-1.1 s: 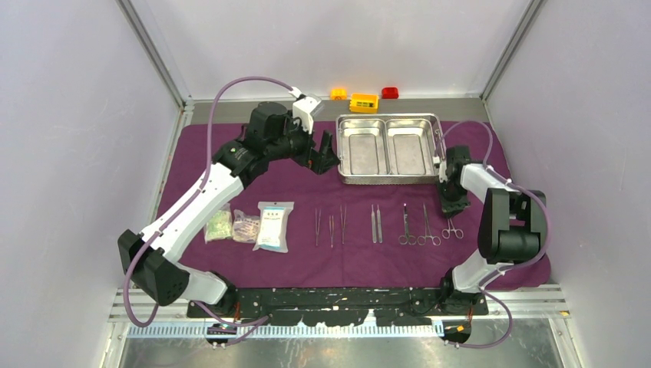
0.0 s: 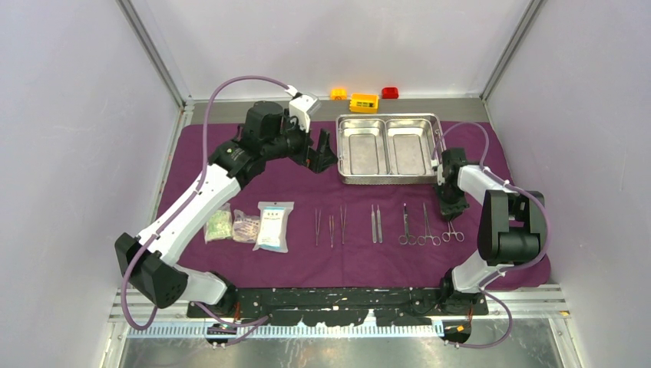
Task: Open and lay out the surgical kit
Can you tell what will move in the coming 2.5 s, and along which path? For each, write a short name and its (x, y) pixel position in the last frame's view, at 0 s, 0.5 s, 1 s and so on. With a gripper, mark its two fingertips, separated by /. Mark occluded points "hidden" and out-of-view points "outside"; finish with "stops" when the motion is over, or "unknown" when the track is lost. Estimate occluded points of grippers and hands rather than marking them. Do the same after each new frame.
robot's left gripper: (313, 143)/(337, 158) (312, 142)/(336, 157) (310, 141)/(334, 157) (305, 139)/(330, 155) (249, 141)/(279, 150) (221, 153)/(253, 158)
robot's right gripper: (449, 219)/(450, 219) (448, 220)/(450, 219) (447, 221)/(452, 221) (441, 208)/(459, 206) (445, 147)/(474, 148) (439, 141)/(468, 141)

